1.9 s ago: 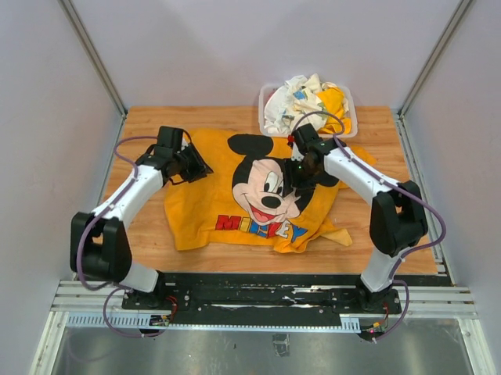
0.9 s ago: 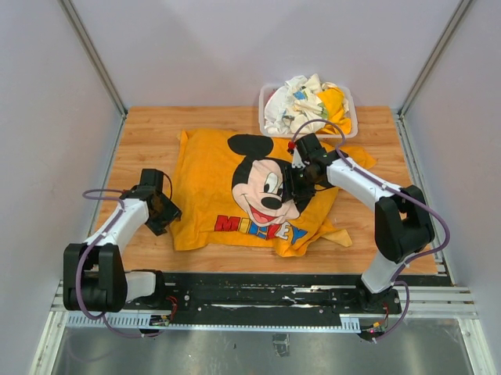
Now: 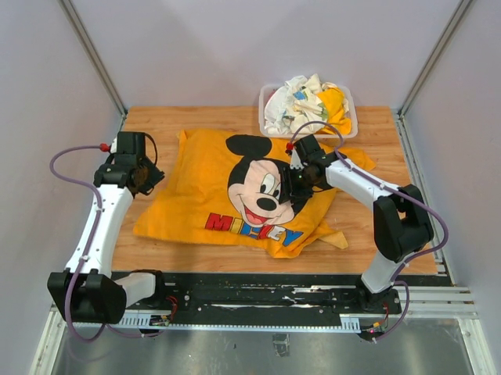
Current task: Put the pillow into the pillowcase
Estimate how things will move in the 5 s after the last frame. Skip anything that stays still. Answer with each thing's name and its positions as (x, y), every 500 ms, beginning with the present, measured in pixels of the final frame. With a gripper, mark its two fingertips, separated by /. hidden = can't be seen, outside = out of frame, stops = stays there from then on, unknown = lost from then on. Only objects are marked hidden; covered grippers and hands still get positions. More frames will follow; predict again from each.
robot's left gripper: (153, 182)/(159, 178) (174, 184)/(182, 179) (222, 173)/(230, 169) (251, 167)/(259, 164) (251, 169)/(259, 166) stops
robot's right gripper: (281, 202)/(291, 201) (283, 203)/(293, 202) (314, 210)/(326, 212) (319, 227)/(330, 230) (315, 230)/(328, 232) (324, 231)/(337, 234) (320, 228)/(333, 229) (315, 224)/(329, 225) (315, 225)/(317, 225) (340, 237)/(341, 237) (351, 228)/(362, 232)

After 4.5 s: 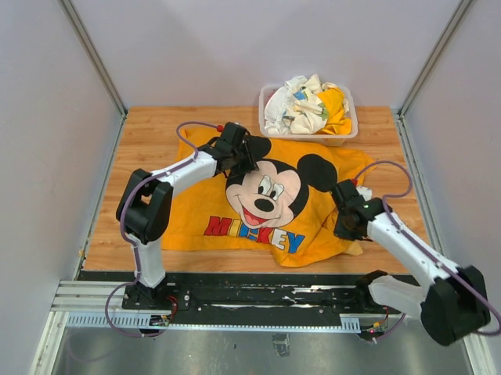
robot's left gripper: (249, 170)/(257, 167) (248, 170)/(256, 167) (240, 167)/(248, 164) (231, 172)/(238, 168) (218, 171)/(224, 166) (218, 171)/(225, 166) (216, 171)/(223, 166) (216, 171)/(223, 166) (211, 172)/(219, 167) (209, 178)/(218, 173) (209, 177)/(217, 172)
robot's right gripper: (343, 236)/(343, 236) (351, 227)/(362, 231) (334, 199)/(345, 202) (320, 183)/(329, 185) (310, 178)/(320, 180) (323, 183)/(334, 186) (337, 187)/(348, 192) (350, 190)/(361, 195) (337, 207)/(350, 211) (337, 232)/(349, 236) (334, 232)/(347, 237)

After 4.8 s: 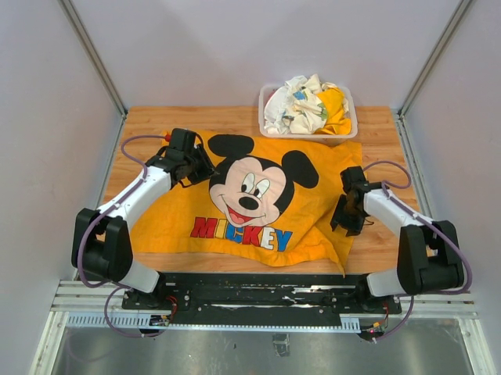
robot's left gripper: (209, 177)/(217, 172) (208, 177)/(216, 172) (205, 178)/(214, 173) (205, 176)/(214, 170) (203, 176)/(212, 171) (201, 182)/(211, 177) (200, 183)/(209, 178) (200, 183)/(209, 178) (198, 177)/(209, 171) (190, 175)/(212, 164) (189, 173)/(211, 161)
robot's right gripper: (335, 230)/(346, 235) (343, 233)/(356, 239) (358, 232)/(371, 239) (350, 211)/(364, 216) (319, 237)/(331, 237) (310, 245)/(322, 245) (303, 254)/(315, 252) (310, 262)/(324, 261) (328, 222)/(346, 223) (326, 189)/(356, 192) (324, 184)/(354, 186)

